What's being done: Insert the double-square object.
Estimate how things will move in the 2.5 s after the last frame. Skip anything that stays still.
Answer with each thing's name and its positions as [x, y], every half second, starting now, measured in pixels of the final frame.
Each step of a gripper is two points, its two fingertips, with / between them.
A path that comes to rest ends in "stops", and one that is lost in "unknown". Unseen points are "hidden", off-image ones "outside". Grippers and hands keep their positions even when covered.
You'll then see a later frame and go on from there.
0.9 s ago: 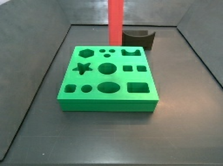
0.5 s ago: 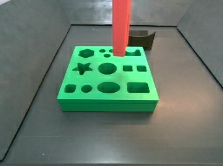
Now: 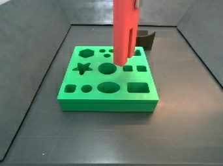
red double-square peg: [126, 27] [132, 28] [138, 32] [140, 39] [141, 47] [142, 57]
gripper: [139, 5]/[122, 3] [144, 9]/[129, 5] [152, 17]/[140, 13] [151, 28]/[144, 22] [149, 33]/[146, 27] [151, 52]/[148, 44]

